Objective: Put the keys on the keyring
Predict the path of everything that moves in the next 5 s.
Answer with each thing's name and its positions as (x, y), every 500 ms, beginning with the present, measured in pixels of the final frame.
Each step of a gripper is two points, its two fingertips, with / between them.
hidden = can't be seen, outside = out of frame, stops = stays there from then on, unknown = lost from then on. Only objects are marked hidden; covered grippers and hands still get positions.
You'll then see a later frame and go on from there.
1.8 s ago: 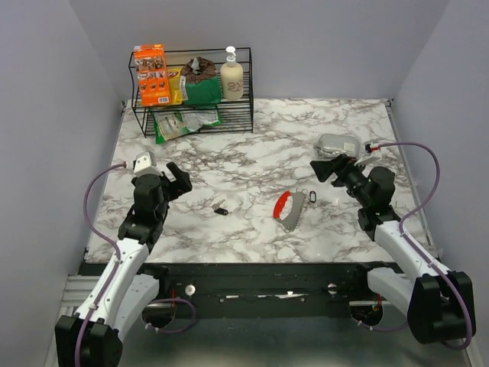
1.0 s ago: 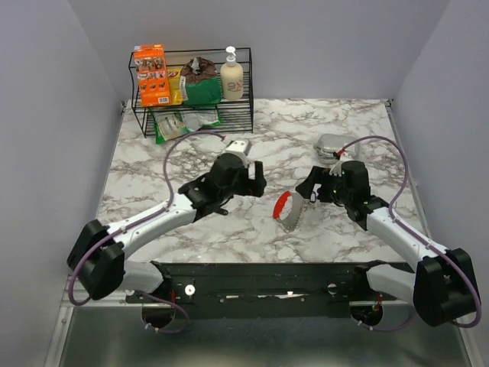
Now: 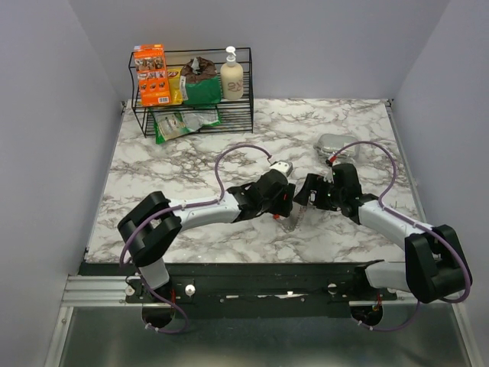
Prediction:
metal key holder with red handle: (290, 209) (290, 209) (289, 209) (282, 209) (276, 208) (276, 208) (276, 208) (276, 208) (276, 210) stops
black key tag: (313, 196) (313, 196) hidden hidden hidden (284, 192) (284, 192) (284, 192) hidden hidden hidden
robot's left gripper: (276, 202)/(291, 207) (281, 209)/(296, 214) (279, 211)/(294, 216) (268, 208)/(286, 213) (249, 198)/(269, 202) (250, 202)/(268, 206) (268, 199)/(278, 203) (259, 206)/(273, 210) (258, 205)/(273, 207) (265, 196)/(280, 198) (274, 193)/(288, 195)
robot's right gripper: (295, 199)/(314, 203) (293, 202)/(312, 207) (288, 197)/(306, 202) (276, 193)/(293, 197) (257, 191)/(275, 191) (273, 172)/(294, 171) (291, 203)/(312, 205) (284, 210)/(303, 213) (272, 211)/(289, 212) (269, 217)/(285, 218) (264, 220)/(279, 222)

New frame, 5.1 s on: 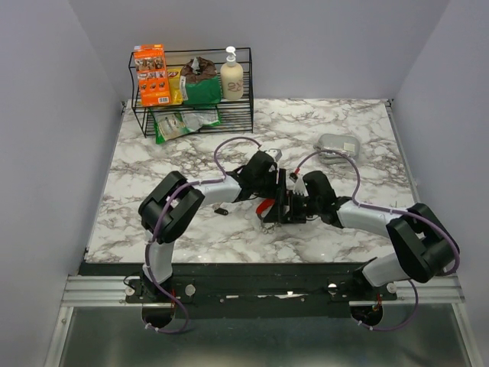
black key tag: hidden hidden (304, 202) (304, 202) (306, 203) (307, 219) (296, 232) (295, 232) (295, 232) (295, 232) (278, 239)
robot's left gripper: (273, 192)/(287, 194) (254, 179)/(270, 181) (239, 216)/(252, 216) (252, 215)/(263, 213) (259, 208)/(271, 206) (263, 201)/(275, 200) (268, 190)/(281, 190) (264, 184)/(278, 186) (244, 194)/(259, 196) (242, 208)/(257, 207) (243, 210)/(258, 209)
robot's right gripper: (265, 219)/(280, 221) (268, 211)/(286, 210) (269, 191)/(289, 190) (275, 191)/(296, 192) (275, 194)/(295, 195) (276, 203)/(295, 205) (277, 211)/(295, 214) (280, 210)/(299, 211) (279, 205)/(300, 207) (275, 203)/(295, 204) (269, 215)/(287, 215)

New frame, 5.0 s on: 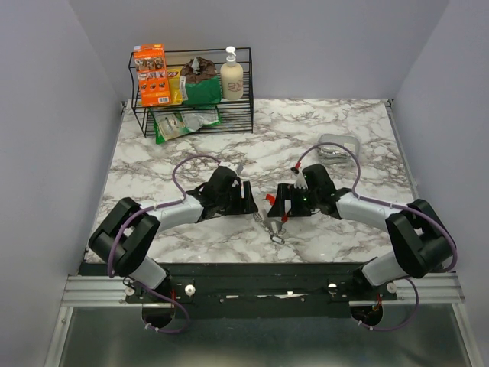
robot's left gripper: (243, 210)/(258, 209) (242, 205)/(257, 206) (238, 204)/(252, 205) (235, 204)/(247, 205) (239, 201)/(247, 202) (247, 201)/(251, 201) (243, 199)/(250, 200) (240, 194)/(245, 194) (241, 201)/(246, 200) (235, 200)/(240, 198) (232, 200)/(237, 199)
robot's right gripper: (269, 215)/(287, 215) (272, 219)/(290, 220) (271, 215)/(289, 214) (270, 218)/(289, 218) (268, 216)/(286, 216) (268, 216)/(285, 216) (266, 208)/(283, 207) (255, 195)/(267, 194) (246, 195)/(253, 194) stops

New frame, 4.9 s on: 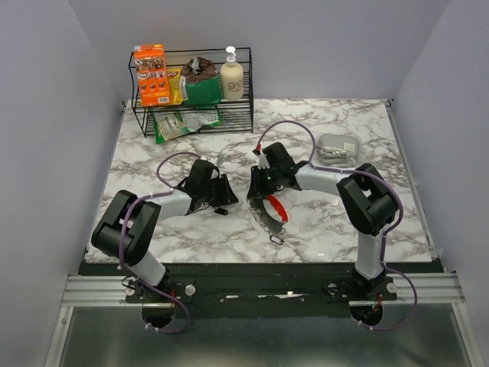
robot's left gripper: (232, 200)/(237, 199) (230, 197)/(236, 196) (228, 197)/(234, 197) (227, 200)/(234, 199) (231, 204)/(238, 203) (242, 209)/(250, 209) (251, 210)/(259, 210) (253, 211)/(256, 212) (253, 211)/(253, 211) (253, 210)/(253, 210) (250, 206)/(250, 206)
robot's right gripper: (247, 197)/(251, 197) (249, 198)/(249, 198) (250, 202)/(250, 202) (252, 207)/(255, 207) (253, 206)/(258, 205) (253, 209)/(258, 207) (255, 211)/(259, 210) (255, 211)/(258, 210) (258, 215)/(261, 214) (260, 211)/(264, 210) (258, 202)/(266, 197)

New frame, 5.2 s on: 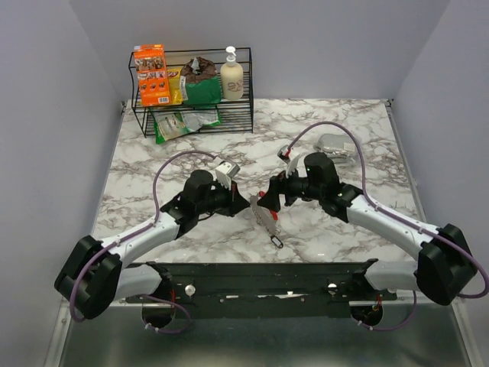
metal key holder with red handle: (266, 213) (256, 210) (256, 214) (260, 219) (261, 219) (264, 220) (259, 218) (263, 226) (263, 232) (266, 234) (269, 236)
black key tag: (277, 242) (264, 234) (265, 233) (273, 241) (273, 238) (276, 251) (259, 248) (271, 256) (272, 251) (276, 258) (279, 265)
robot's left gripper: (250, 203)/(250, 203) (253, 202)/(253, 202) (255, 203)/(255, 203) (258, 208)/(258, 208) (259, 211)/(259, 211) (259, 213)/(259, 213) (246, 192)/(255, 211) (248, 194)/(256, 216) (254, 207)/(257, 224) (258, 217)/(259, 227) (259, 219)/(260, 229)
robot's right gripper: (257, 203)/(270, 191) (260, 204)/(270, 185) (262, 212)/(266, 192) (263, 218)/(263, 201) (260, 213)/(260, 205) (259, 212)/(259, 212) (259, 211)/(259, 211) (265, 219)/(265, 219) (270, 230)/(270, 230) stops

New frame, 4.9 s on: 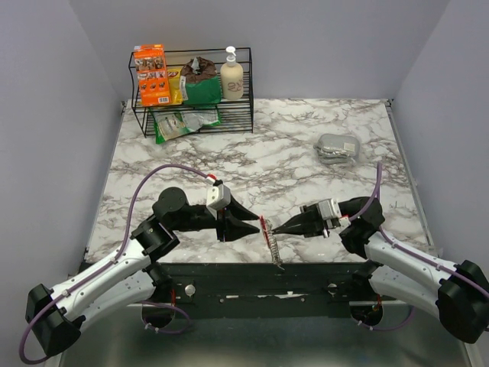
robot's left gripper: (259, 219)/(260, 229) (260, 219)/(261, 229) (261, 223)/(262, 232) (257, 214)/(259, 223) (259, 213)/(262, 225) (261, 210)/(263, 225) (261, 215)/(263, 226) (261, 216)/(262, 230) (262, 221)/(263, 233) (263, 228)/(263, 228) (261, 226)/(261, 226)

